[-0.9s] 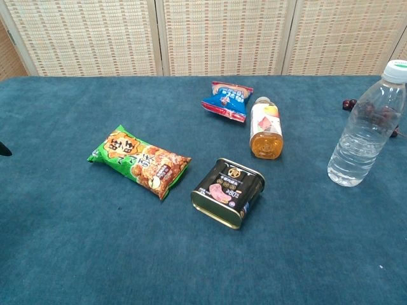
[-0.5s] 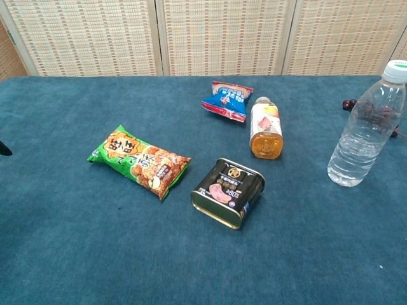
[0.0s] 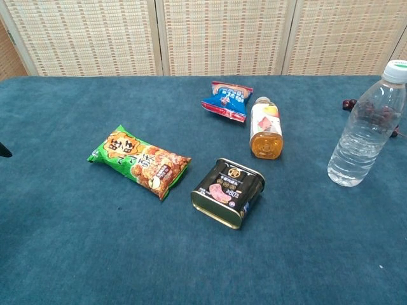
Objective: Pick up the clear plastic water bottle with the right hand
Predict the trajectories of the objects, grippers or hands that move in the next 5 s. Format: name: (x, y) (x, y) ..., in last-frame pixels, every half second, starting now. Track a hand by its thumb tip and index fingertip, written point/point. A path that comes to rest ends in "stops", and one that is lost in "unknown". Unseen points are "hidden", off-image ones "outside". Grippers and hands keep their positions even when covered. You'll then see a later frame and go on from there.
clear plastic water bottle: (368, 126) (368, 126) (367, 126) (379, 112) (403, 90) (386, 95) (385, 88) (403, 88) (393, 81) (388, 79) (384, 75)
right robot hand: outside (401, 148)/(389, 90) (372, 140)/(366, 100) (369, 124)/(364, 93) (399, 107)/(394, 74) (381, 110)/(370, 78) (395, 85)/(376, 65) (398, 102)/(387, 72) (394, 87)/(379, 62) (385, 90)/(374, 61) (380, 89)/(372, 53)

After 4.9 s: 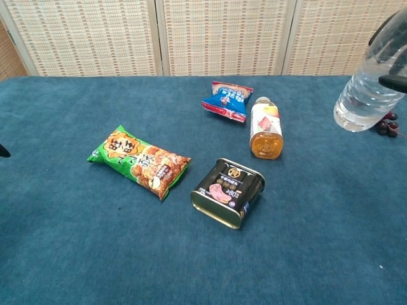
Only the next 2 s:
clear plastic water bottle: (382, 68) (394, 105) (385, 102) (379, 132) (383, 137)
right robot hand: (380, 80)/(370, 43) (382, 123)/(380, 92) (385, 109)/(373, 78) (372, 141)/(369, 109) (397, 151)/(373, 89)

